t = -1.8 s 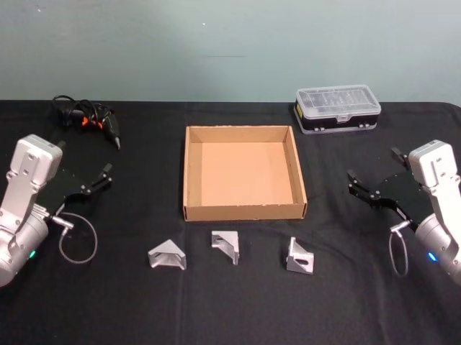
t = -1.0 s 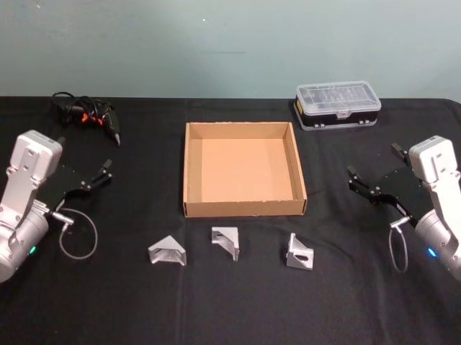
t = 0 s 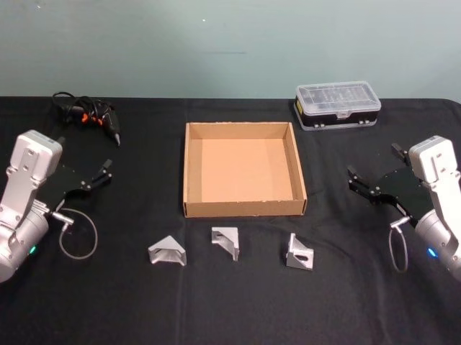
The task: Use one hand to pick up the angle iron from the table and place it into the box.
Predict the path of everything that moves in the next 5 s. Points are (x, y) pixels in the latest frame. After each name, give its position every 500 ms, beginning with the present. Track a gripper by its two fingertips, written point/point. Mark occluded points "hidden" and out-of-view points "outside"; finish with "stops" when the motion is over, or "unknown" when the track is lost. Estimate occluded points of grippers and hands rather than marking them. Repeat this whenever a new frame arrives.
robot's right gripper: (352, 171)/(393, 149) (360, 167)/(402, 145) (360, 169)/(398, 140) (356, 202)/(382, 163) (342, 257)/(358, 213) (323, 274)/(337, 230) (304, 269)/(318, 227) (290, 267)/(304, 226) (282, 270)/(296, 230) (280, 270)/(294, 230) (281, 266)/(293, 232)

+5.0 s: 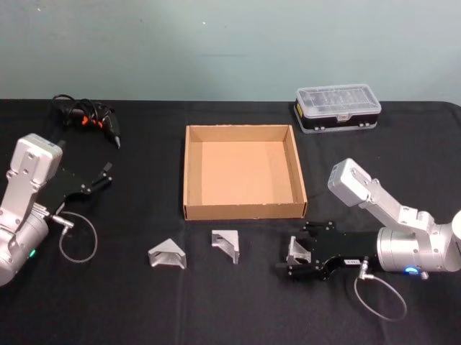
silver angle bracket: (300, 254) (300, 247) (301, 220) (290, 197) (279, 174) (273, 169) (270, 176) (267, 183) stops
robot's right gripper: (281, 266)/(293, 232) (285, 256)/(291, 238) (284, 229)/(292, 211) (280, 168)/(292, 153) (264, 166)/(276, 152) (256, 172)/(267, 159) (253, 175)/(264, 161) (252, 171)/(276, 146) (271, 153)/(301, 128) (278, 167)/(306, 135) (264, 231)/(282, 189)

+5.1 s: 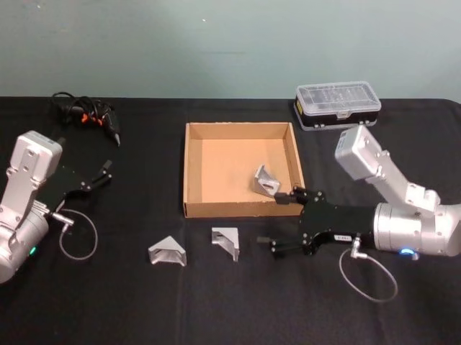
silver angle bracket: (226, 243) (226, 243) (226, 243) (226, 243) (226, 243) (226, 242) (226, 238) (229, 223) (236, 180) (233, 164) (225, 169)
robot's right gripper: (262, 243)/(278, 200) (253, 260)/(267, 218) (241, 262)/(255, 221) (233, 261)/(247, 221) (224, 263)/(237, 223) (224, 261)/(236, 225) (228, 252)/(235, 233) (228, 237)/(236, 217) (238, 185)/(249, 166) (232, 173)/(244, 156) (222, 179)/(233, 163)

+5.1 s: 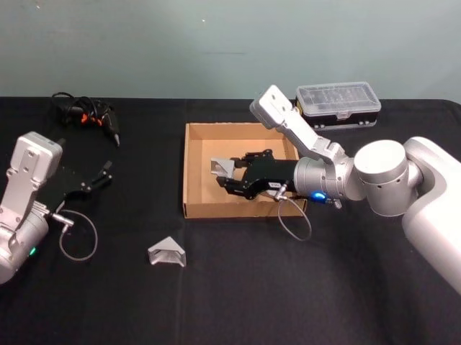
silver angle bracket: (223, 170) (228, 180) (230, 186) stops
robot's right gripper: (222, 180)/(232, 164) (221, 184)/(234, 165) (226, 176)/(251, 146) (240, 163)/(267, 134) (246, 169)/(274, 135) (248, 203)/(275, 165) (227, 256)/(249, 213) (205, 278)/(224, 234) (194, 278)/(213, 236) (182, 272)/(202, 230) (177, 271)/(196, 230)

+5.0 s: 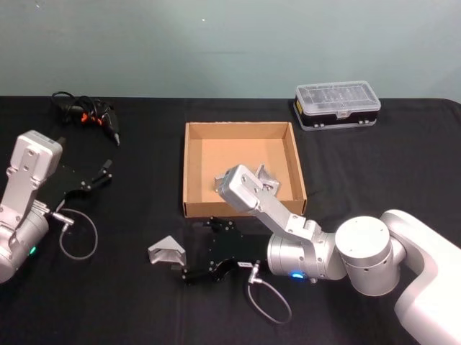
silver angle bracket: (168, 253) (168, 253) (168, 253) (164, 260) (188, 222) (213, 183) (272, 137) (289, 139) (271, 150) (270, 152) (268, 165)
robot's right gripper: (177, 271)/(196, 230) (171, 273)/(189, 234) (171, 264)/(181, 243) (175, 257)/(178, 251) (177, 248)/(179, 243) (215, 190)/(218, 186) (284, 140)/(288, 136) (299, 140)/(303, 137) (280, 148)/(283, 145) (279, 151)/(282, 148) (274, 156)/(280, 151)

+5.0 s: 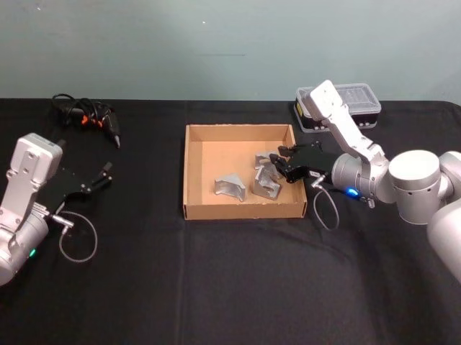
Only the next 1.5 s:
robot's right gripper: (274, 156)/(280, 151) (271, 147)/(292, 131) (279, 134)/(313, 110) (304, 141)/(342, 112)

